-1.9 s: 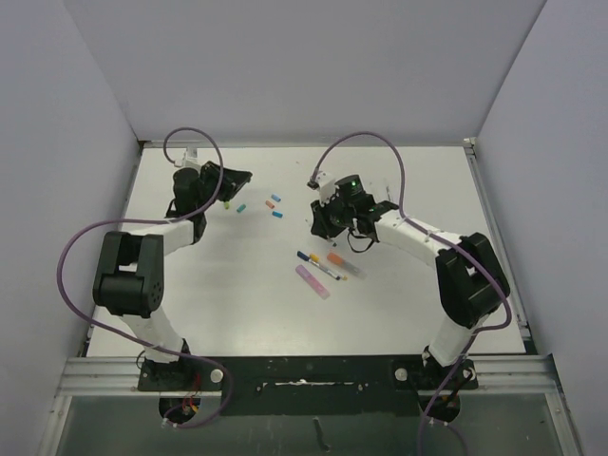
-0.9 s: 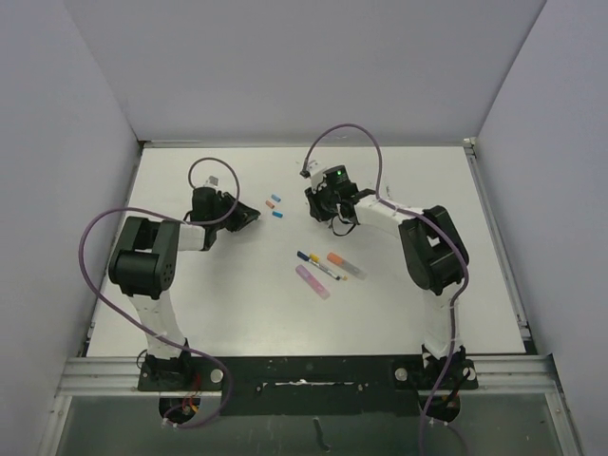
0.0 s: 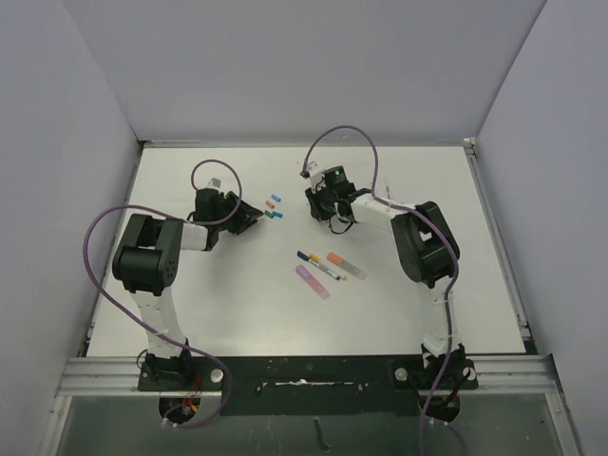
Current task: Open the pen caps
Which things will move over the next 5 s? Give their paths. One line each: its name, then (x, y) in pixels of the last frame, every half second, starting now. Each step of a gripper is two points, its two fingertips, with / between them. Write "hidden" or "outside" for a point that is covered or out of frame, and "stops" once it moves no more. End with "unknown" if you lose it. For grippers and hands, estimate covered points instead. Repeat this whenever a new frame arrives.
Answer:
orange highlighter with grey barrel: (348, 266) (348, 266) (348, 266) (348, 266) (348, 266) (348, 266) (348, 266) (346, 264) (328, 232) (311, 221) (307, 222)
orange highlighter cap: (335, 258) (335, 258) (335, 258) (335, 258) (335, 258) (335, 258) (335, 258) (334, 256) (316, 224) (298, 214) (293, 215)
robot's left gripper: (256, 219)/(261, 213) (247, 208)/(262, 192) (247, 209)/(262, 193) (248, 210)/(264, 194) (249, 211)/(264, 195) (249, 211)/(264, 196) (249, 211)/(264, 196) (250, 212)/(265, 196) (278, 216)/(293, 203) (285, 217)/(300, 204) (291, 212)/(301, 203)
robot's right gripper: (314, 213)/(317, 211) (312, 215)/(322, 208) (318, 218)/(334, 207) (327, 256)/(343, 244) (332, 259)/(348, 248) (333, 260)/(348, 249) (335, 266)/(348, 256) (337, 263)/(342, 259) (316, 226)/(322, 221) (298, 221)/(303, 216) (294, 221)/(299, 216)

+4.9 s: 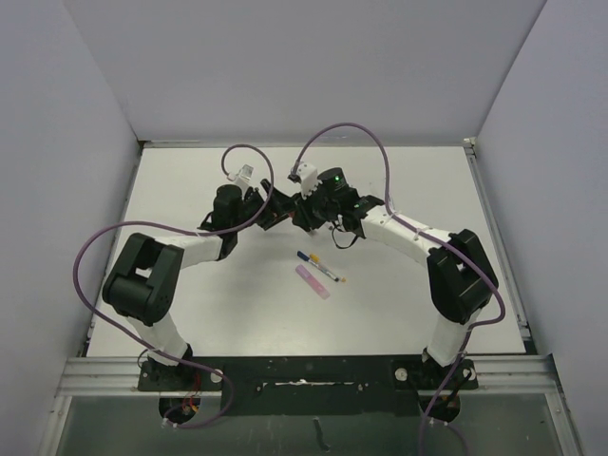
orange highlighter with grey barrel: (307, 222) (304, 222) (302, 220) (301, 220) (302, 218) (301, 218) (316, 231) hidden (319, 219) (313, 222) (310, 225)
orange highlighter cap: (294, 215) (291, 214) hidden hidden hidden (284, 207) (254, 184) (249, 191) (251, 211) (252, 221) (254, 221)
robot's left gripper: (290, 213)/(301, 203) (295, 208)/(301, 204) (295, 206)/(298, 204) (295, 206)/(297, 204) (292, 203)/(294, 201) (289, 202)/(291, 200) (266, 186)/(268, 184) (249, 181)/(251, 179) (252, 211)/(254, 208) (252, 219)/(254, 216) (251, 222)/(255, 217)
robot's right gripper: (294, 221)/(299, 216) (292, 220)/(298, 216) (291, 217)/(296, 213) (287, 220)/(299, 210) (287, 221)/(297, 212) (289, 222)/(295, 218) (299, 234)/(305, 229) (326, 233)/(333, 229) (318, 217)/(324, 212) (303, 220)/(309, 216) (302, 224)/(308, 220)

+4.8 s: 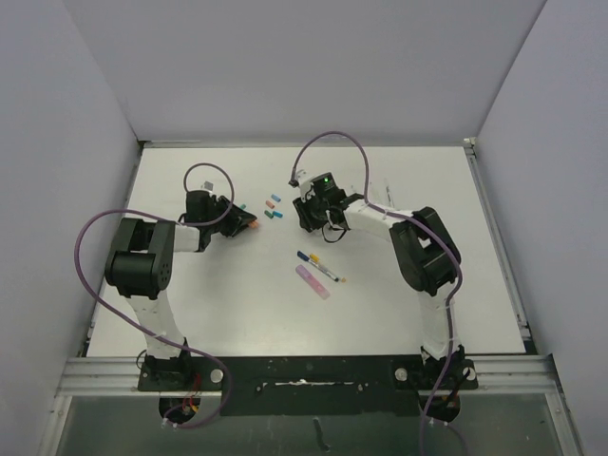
orange highlighter cap: (252, 223) (259, 217) (265, 212) (265, 212) (265, 212) (265, 212) (265, 212) (265, 212) (265, 212) hidden hidden
white pen with yellow end: (329, 268) (329, 268) (329, 268) (329, 268) (329, 268) (329, 268) (329, 268) (330, 267) (331, 266) (323, 252) (315, 237)
yellow pen cap: (314, 257) (314, 257) (314, 257) (314, 257) (314, 257) (314, 257) (314, 257) hidden hidden hidden (300, 217)
robot's left gripper: (252, 221)/(255, 217) (249, 225)/(254, 218) (241, 215)/(253, 197) (241, 208)/(252, 192) (246, 207)/(256, 193) (249, 208)/(259, 194) (249, 208)/(259, 194) (249, 209)/(259, 195) (249, 209)/(259, 195) (258, 216)/(270, 201) (283, 217)/(297, 205)
robot's right gripper: (303, 224)/(309, 220) (301, 225)/(307, 220) (300, 225)/(309, 218) (298, 225)/(313, 213) (310, 233)/(329, 219) (321, 262)/(339, 247) (323, 263)/(340, 250) (323, 266)/(339, 253) (327, 264)/(335, 257) (329, 261)/(332, 258) (311, 231)/(314, 228)

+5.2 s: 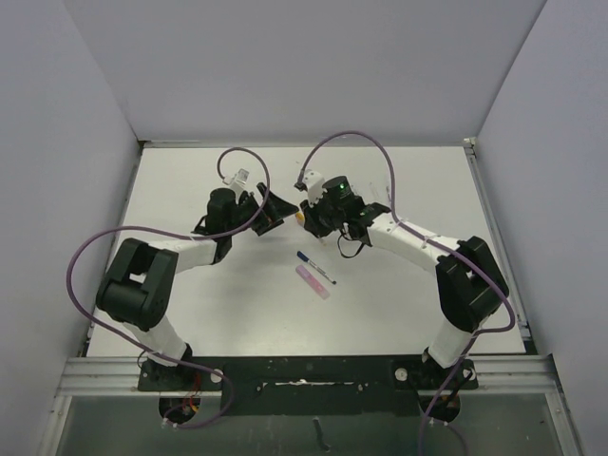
white pen with yellow end: (312, 230) (305, 229) (298, 228) (295, 228) (295, 228) (298, 230) (302, 232) (310, 234) (339, 235) (349, 228) (357, 228)
yellow pen cap: (300, 217) hidden hidden hidden hidden hidden hidden hidden hidden hidden (256, 215)
robot's left gripper: (283, 219)/(297, 208) (289, 218)/(298, 210) (292, 212)/(297, 207) (293, 210)/(295, 208) (294, 209)/(295, 208) (294, 209)/(295, 207) (294, 208)/(295, 207) (254, 183)/(255, 181) (250, 194)/(251, 192) (252, 221)/(253, 219) (251, 224)/(254, 220)
robot's right gripper: (306, 227)/(309, 224) (297, 224)/(300, 221) (290, 223)/(293, 220) (289, 226)/(292, 223) (285, 229)/(295, 219) (286, 226)/(292, 220) (287, 227)/(291, 223) (303, 241)/(306, 238) (328, 232)/(332, 229) (342, 225)/(346, 223) (353, 223)/(358, 222)

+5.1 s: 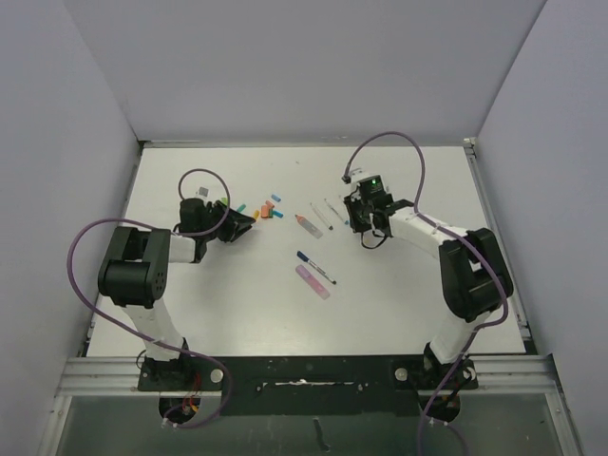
white pen with yellow end: (359, 228) (355, 240) (351, 248) stops
white pen with dark blue end: (317, 268) (317, 268) (317, 268) (317, 268) (317, 268) (317, 268) (317, 268) (316, 261) (311, 250) (302, 241) (299, 239)
dark blue pen cap: (303, 256) (303, 256) (303, 256) (303, 256) (303, 256) (303, 256) (303, 256) (301, 249) (297, 237) (288, 227) (285, 225)
robot's left gripper: (251, 224)/(254, 220) (246, 227)/(253, 212) (244, 214)/(253, 198) (248, 206)/(253, 193) (248, 213)/(255, 198) (244, 216)/(254, 201) (243, 221)/(254, 205) (244, 220)/(257, 204) (268, 226)/(284, 213) (275, 229)/(290, 217) (282, 223)/(291, 216)
robot's right gripper: (352, 225)/(357, 223) (346, 241)/(350, 240) (341, 246)/(351, 242) (338, 244)/(356, 236) (317, 251)/(333, 239) (311, 268)/(324, 256) (311, 269)/(319, 261) (312, 266)/(315, 263) (305, 245)/(309, 242) (295, 237)/(298, 234) (291, 236)/(294, 233)

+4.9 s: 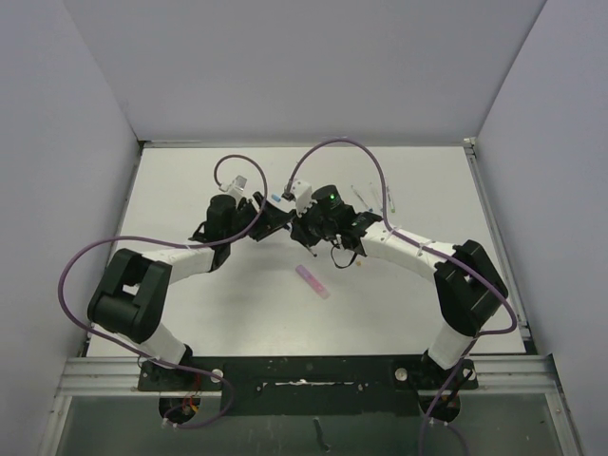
white pen with dark blue end: (299, 239) (297, 238) (297, 239) (297, 239) (296, 234) (307, 234) (340, 240) (363, 228) (368, 230) (366, 239) (366, 243)
dark blue pen cap: (285, 225) (284, 224) (284, 224) (285, 224) (283, 219) (271, 210) (252, 201) hidden (256, 219) stops
robot's left gripper: (282, 224)/(292, 217) (286, 220)/(290, 217) (289, 218)/(291, 217) (290, 218)/(292, 217) (288, 217)/(290, 216) (271, 200)/(272, 199) (254, 201)/(255, 200) (251, 231)/(253, 229) (248, 231)/(251, 225) (241, 226)/(249, 213) (238, 210)/(248, 195)
robot's right gripper: (292, 236)/(294, 233) (290, 235)/(293, 232) (286, 239)/(294, 231) (288, 238)/(293, 233) (289, 236)/(292, 233) (301, 236)/(304, 233) (333, 233)/(336, 231) (361, 219)/(365, 218) (364, 226)/(368, 224) (363, 236)/(367, 235) (362, 241)/(366, 240)

